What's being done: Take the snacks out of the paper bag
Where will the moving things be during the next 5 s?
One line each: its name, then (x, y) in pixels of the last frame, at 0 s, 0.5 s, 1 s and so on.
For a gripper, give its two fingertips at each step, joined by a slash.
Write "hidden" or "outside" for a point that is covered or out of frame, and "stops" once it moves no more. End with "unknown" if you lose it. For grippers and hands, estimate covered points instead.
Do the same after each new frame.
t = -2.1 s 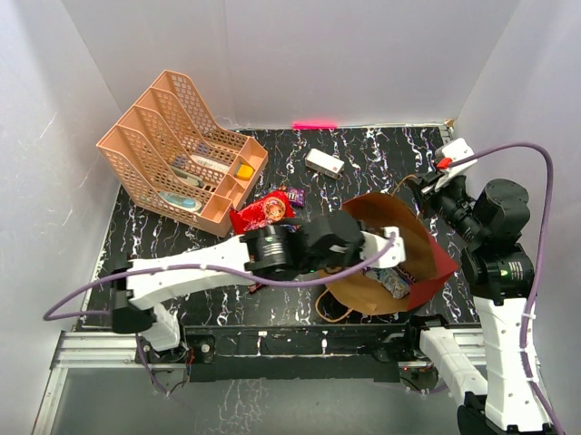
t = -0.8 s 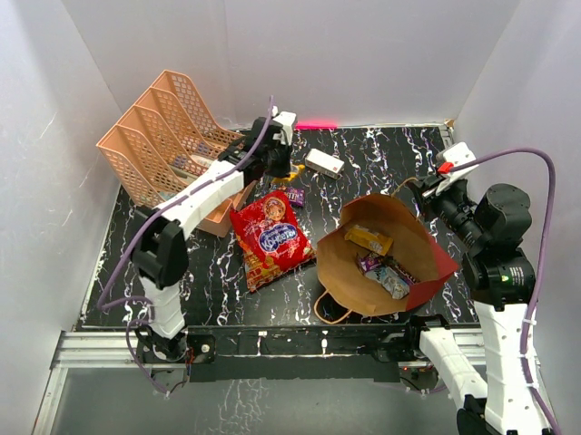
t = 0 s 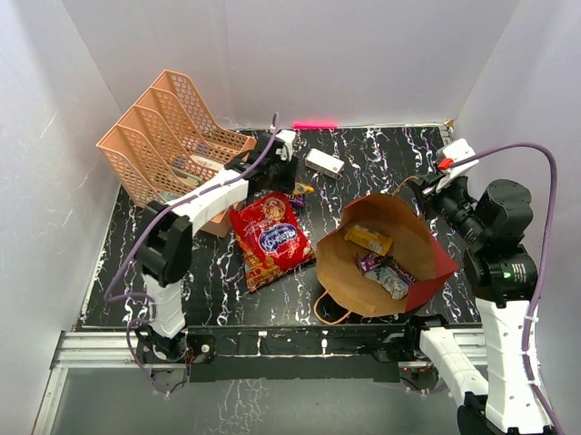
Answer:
red and brown paper bag: (386, 256) (385, 256) (384, 261) (384, 267) (385, 268) (386, 269) (383, 269) (385, 255) (384, 255) (385, 266) (384, 263)
yellow M&M's packet: (299, 188) (313, 215) stops
purple and green candy packet: (371, 263) (370, 264) (372, 266) (374, 269) hidden hidden hidden hidden hidden hidden (375, 239)
robot's left gripper: (280, 183)/(293, 186) (277, 164)/(291, 168) (316, 192)/(325, 204) (367, 265)/(367, 284) (370, 290)/(368, 307) (368, 280)/(365, 294) (367, 264)/(364, 281) (360, 251)/(359, 267) (358, 255)/(358, 255) (356, 250)/(356, 250) (349, 250)/(349, 250)
robot's right gripper: (409, 176)/(409, 176) (410, 178)/(410, 177) (408, 180)/(408, 180) (395, 193)/(395, 192) (386, 198)/(387, 197) (386, 197)/(387, 196) (387, 195)/(387, 195) (388, 195)/(389, 194) (390, 195)/(391, 194) (400, 191)/(400, 190) (402, 191)/(403, 191)

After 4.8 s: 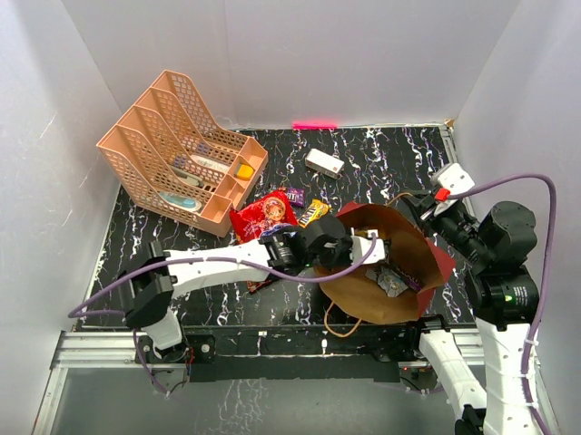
red and brown paper bag: (385, 264) (383, 261) (382, 261) (382, 261) (382, 261) (382, 261) (381, 262) (376, 272) (389, 249) (392, 224) (383, 238)
purple and green candy packet: (379, 247) (368, 226) (307, 140) (265, 170) (262, 190) (261, 203) (261, 203) hidden hidden hidden (261, 203)
silver-blue snack packet: (390, 282) (390, 279) (390, 279) (390, 279) (390, 279) (390, 279) (390, 280) (383, 285) (388, 272) (391, 240) (380, 241)
light blue and white snack pouch: (382, 275) (381, 271) (381, 271) (381, 271) (381, 271) (381, 271) (381, 272) (374, 276) (380, 266) (390, 236) (395, 245)
yellow-orange snack bar packet: (367, 239) (364, 238) (364, 238) (364, 238) (364, 238) (364, 238) (363, 238) (353, 244) (364, 234) (394, 205) (383, 216)
dark brown candy packet: (405, 276) (405, 275) (405, 275) (405, 275) (405, 275) (405, 275) (404, 275) (399, 277) (405, 273) hidden (403, 247)
robot's left gripper: (354, 249)/(354, 249) (348, 229)/(348, 229) (291, 161)/(291, 161) (253, 186)/(253, 186) (256, 209)/(256, 209) (254, 214)/(259, 214) (254, 188)/(274, 190) (297, 188)/(311, 204) (310, 199)/(320, 220) (305, 201)/(316, 223) (315, 211)/(323, 235)
robot's right gripper: (401, 190)/(402, 190) (403, 193)/(403, 193) (404, 193)/(404, 192) (404, 193)/(404, 192) (404, 193)/(404, 192) (403, 193)/(404, 193) (399, 194)/(400, 193) (381, 206)/(381, 205) (420, 168)/(421, 168) (422, 141)/(423, 140) (376, 204)/(377, 204)

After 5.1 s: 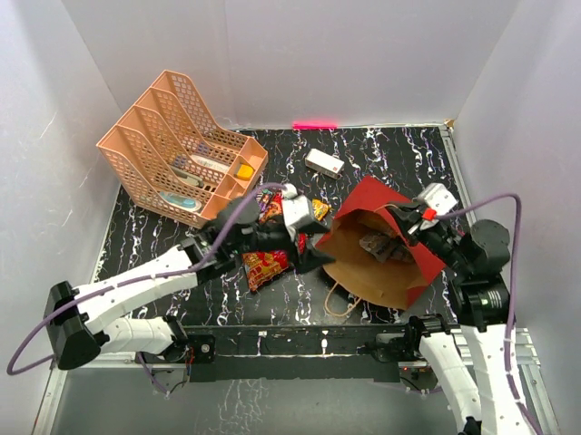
red and brown paper bag: (380, 245) (389, 248) (387, 248) (387, 248) (385, 248) (385, 247) (386, 247) (390, 248) stops
silver-blue snack packet: (376, 245) (377, 248) (379, 247) hidden hidden hidden hidden (366, 259) (307, 221) (264, 192) hidden
dark brown candy packet: (403, 247) (406, 247) (406, 247) hidden hidden hidden hidden (409, 245) (416, 244) (421, 244) (422, 244)
robot's left gripper: (331, 233)/(337, 258) (360, 274)/(366, 298) (367, 258)/(380, 273) (367, 249)/(384, 265) (369, 241)/(389, 260) (375, 250)/(380, 255) (379, 254)/(380, 255) (355, 263)/(356, 264) (296, 226)/(298, 227) (266, 209)/(268, 209) (263, 209)/(265, 209)
robot's right gripper: (386, 202)/(387, 201) (389, 197)/(390, 197) (389, 196)/(390, 196) (388, 195)/(389, 194) (387, 195)/(388, 195) (387, 195)/(388, 195) (388, 196)/(388, 196) (391, 197)/(392, 196) (404, 190)/(405, 190) (414, 189)/(415, 188) (414, 189)/(415, 188)

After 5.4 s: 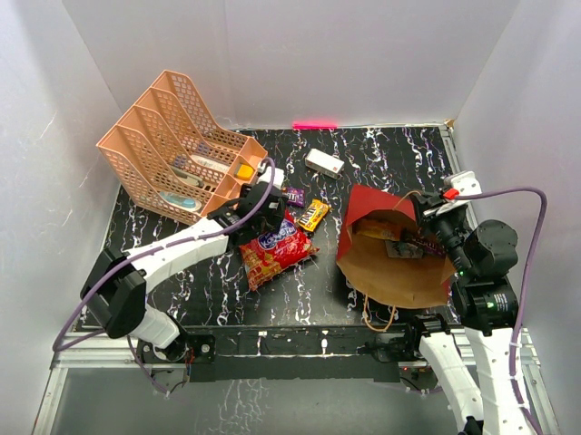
red and brown paper bag: (394, 247) (390, 247) (386, 247) (384, 247) (385, 247) (386, 243) (387, 236) (386, 241) (385, 250) stops
dark brown candy packet: (422, 244) (415, 244) (407, 244) (406, 244) hidden hidden hidden hidden hidden hidden hidden
robot's left gripper: (252, 210)/(272, 217) (287, 198)/(306, 211) (347, 266)/(349, 297) (364, 265)/(362, 288) (367, 234)/(367, 254) (381, 231)/(380, 248) (386, 220)/(385, 233) (376, 233)/(376, 235) (378, 236)/(378, 244) (383, 237)/(385, 250) (384, 233)/(387, 248)
robot's right gripper: (411, 189)/(412, 189) (385, 197)/(386, 196) stops

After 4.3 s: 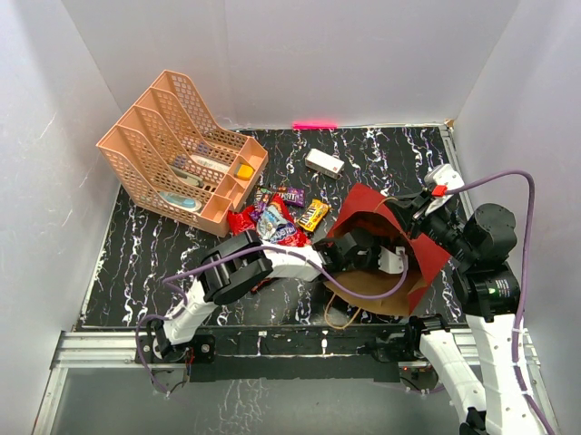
light blue and white snack pouch: hidden hidden hidden hidden hidden hidden (390, 250) (375, 238) (351, 218) hidden hidden
dark brown candy packet: hidden hidden hidden (408, 255) (406, 255) (406, 254) (408, 265) stops
robot's left gripper: (380, 241)/(380, 251) (386, 232)/(388, 245) (383, 241)/(385, 257) (380, 256)/(376, 272) (384, 252)/(381, 260) (385, 249)/(385, 249) (375, 248)/(375, 248) (368, 248)/(368, 248) (333, 228)/(333, 228) (269, 173)/(269, 173) (261, 195)/(261, 195)
robot's right gripper: (385, 197)/(385, 196) (384, 197)/(385, 197) (384, 196)/(385, 195) (384, 196)/(385, 195) (384, 196)/(384, 195) (384, 196)/(385, 195) (397, 193)/(398, 192) (401, 192)/(402, 192) stops

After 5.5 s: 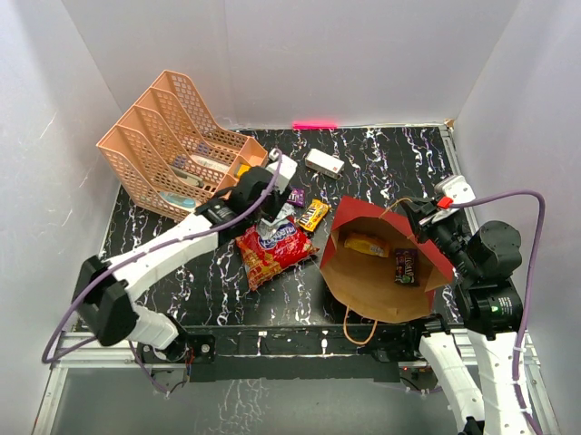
robot's left gripper: (260, 192)/(274, 201) (303, 200)/(312, 216) (360, 269)/(361, 287) (376, 269)/(375, 280) (376, 255)/(375, 268) (380, 242)/(379, 254) (385, 239)/(384, 252) (388, 241)/(386, 256) (385, 242)/(384, 247) (383, 245)/(383, 245) (381, 243)/(381, 243)
robot's right gripper: (401, 196)/(402, 196) (400, 197)/(401, 196) (398, 198)/(399, 197) (395, 198)/(396, 197) (394, 198)/(395, 198) (394, 197)/(394, 197) (394, 197)/(395, 196) (387, 199)/(387, 199) stops

